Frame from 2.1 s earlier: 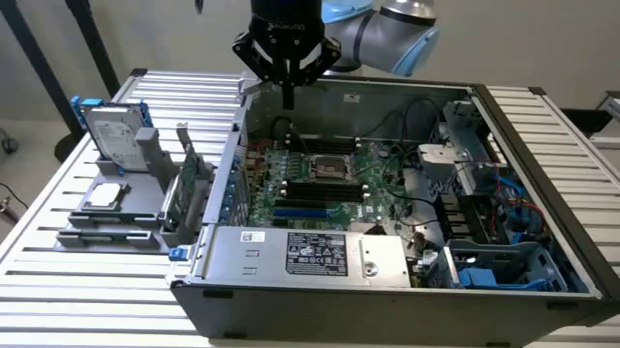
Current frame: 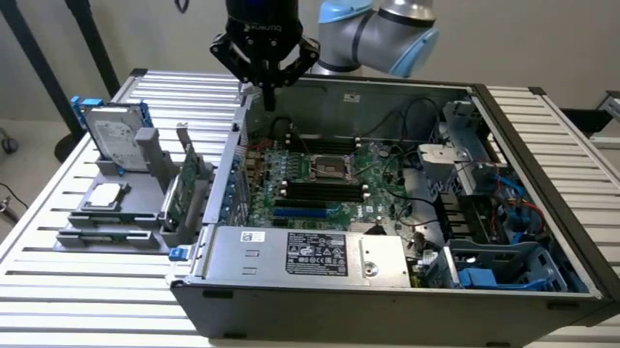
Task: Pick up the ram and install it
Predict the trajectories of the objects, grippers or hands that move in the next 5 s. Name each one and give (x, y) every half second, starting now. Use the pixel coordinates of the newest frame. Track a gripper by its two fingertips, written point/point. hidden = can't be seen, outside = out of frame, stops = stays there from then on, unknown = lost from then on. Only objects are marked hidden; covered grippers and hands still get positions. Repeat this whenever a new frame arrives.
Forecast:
gripper: (274, 106)/(273, 106) (257, 107)/(257, 107) (240, 108)/(240, 108) (223, 108)/(223, 108) (206, 110)/(206, 110) (188, 111)/(188, 111) (172, 112)/(171, 112) (160, 115)/(160, 115) (152, 118)/(152, 118) (143, 120)/(143, 120) (134, 123)/(133, 123)

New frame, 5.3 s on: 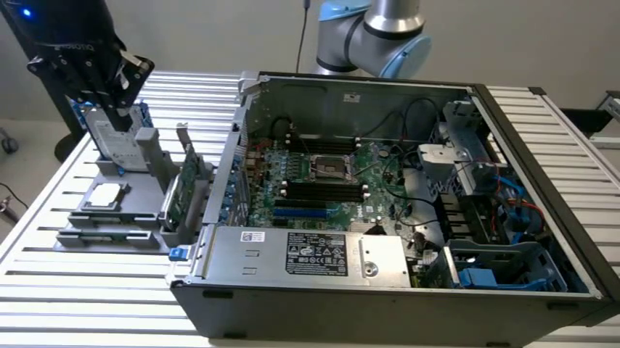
gripper: (128, 125)/(128, 125) (119, 128)/(119, 128) (110, 131)/(110, 131) (102, 134)/(101, 134) (95, 137)/(95, 137) (93, 139)/(93, 139) (83, 139)/(82, 139) (79, 139)/(78, 139) (77, 141)/(76, 141) stops

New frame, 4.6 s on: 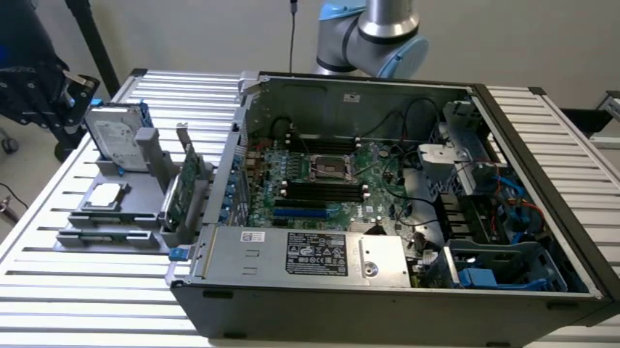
gripper: (75, 142)/(75, 142) (75, 144)/(74, 144) (75, 145)/(74, 145) (75, 145)/(74, 145) (75, 145)/(74, 145) (74, 145)/(73, 145) (75, 147)/(74, 147) (75, 149)/(75, 150) (76, 152)/(76, 152) stops

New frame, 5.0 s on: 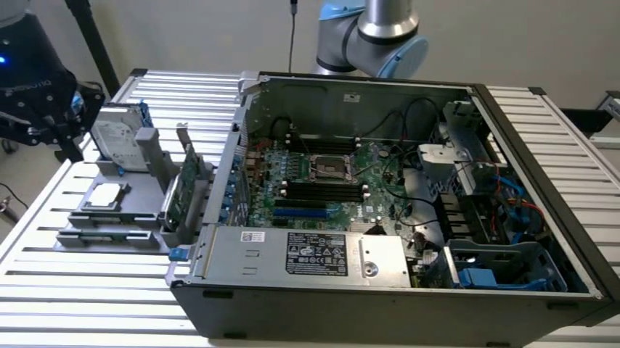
gripper: (78, 156)/(77, 156) (79, 158)/(78, 158) (80, 160)/(79, 160) (81, 162)/(80, 162) (81, 164)/(81, 164) stops

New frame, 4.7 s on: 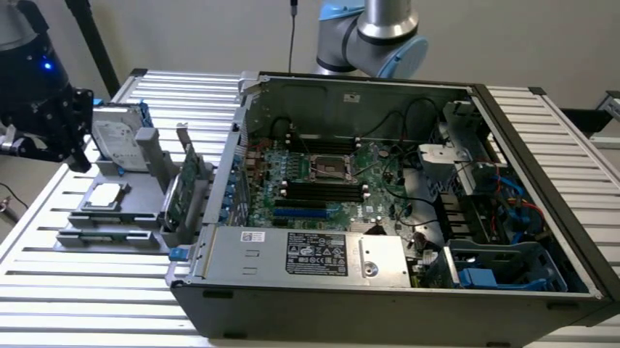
gripper: (82, 168)/(82, 169) (82, 168)/(82, 169) (82, 169)/(82, 169) (81, 172)/(81, 173) (77, 177)/(77, 178) (78, 180)/(75, 184) (82, 179)/(72, 193) (84, 183)/(73, 201) (86, 188)/(75, 205) (87, 192)/(77, 210) (89, 198)/(79, 216)

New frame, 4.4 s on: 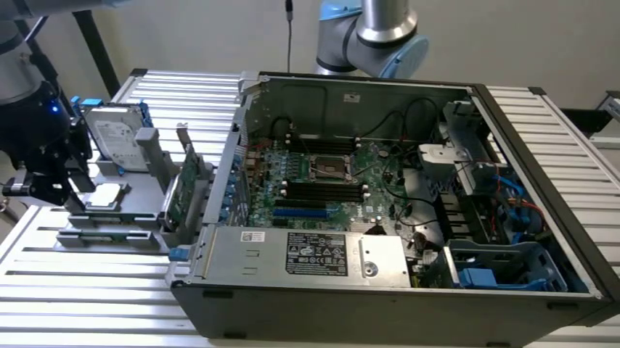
gripper: (87, 191)/(77, 209) (89, 197)/(79, 214) (90, 202)/(80, 220) (92, 207)/(83, 224) (94, 211)/(85, 228) (96, 215)/(87, 232) (98, 218)/(90, 236) (101, 222)/(92, 239) (103, 223)/(95, 240) stops

